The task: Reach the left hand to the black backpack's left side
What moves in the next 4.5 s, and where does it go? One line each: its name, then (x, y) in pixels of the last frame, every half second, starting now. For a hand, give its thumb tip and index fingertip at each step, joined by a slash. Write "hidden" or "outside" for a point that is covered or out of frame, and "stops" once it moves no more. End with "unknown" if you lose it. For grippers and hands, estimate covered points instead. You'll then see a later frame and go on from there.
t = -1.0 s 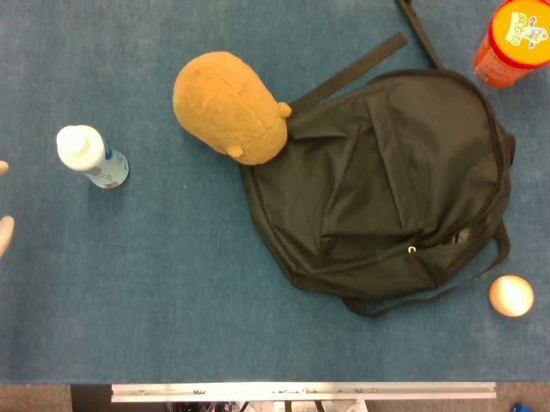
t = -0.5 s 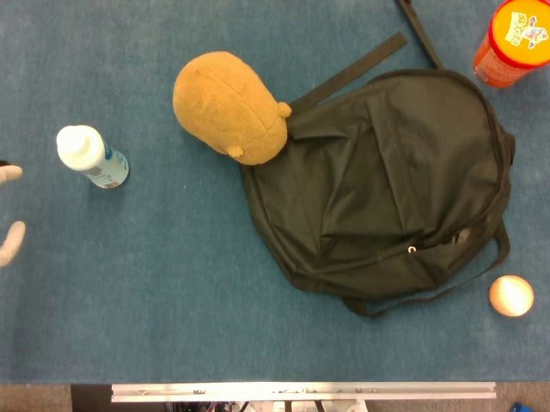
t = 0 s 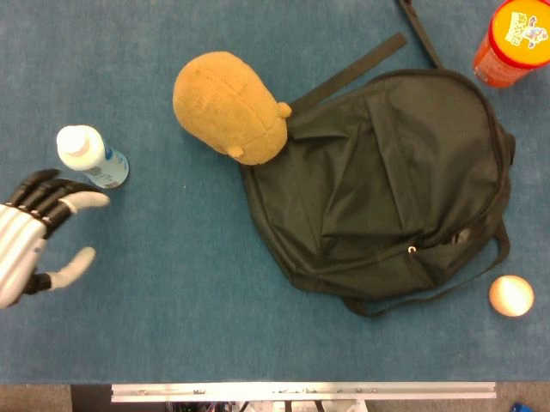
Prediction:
white and black robot hand: (90, 251)/(107, 200) (173, 279)/(203, 234) (219, 288)/(259, 230) (247, 291)/(292, 233) (243, 303)/(291, 249) (252, 288)/(297, 230) (247, 303)/(294, 247) (245, 297)/(290, 238) (195, 278)/(231, 213) (131, 258)/(155, 185)

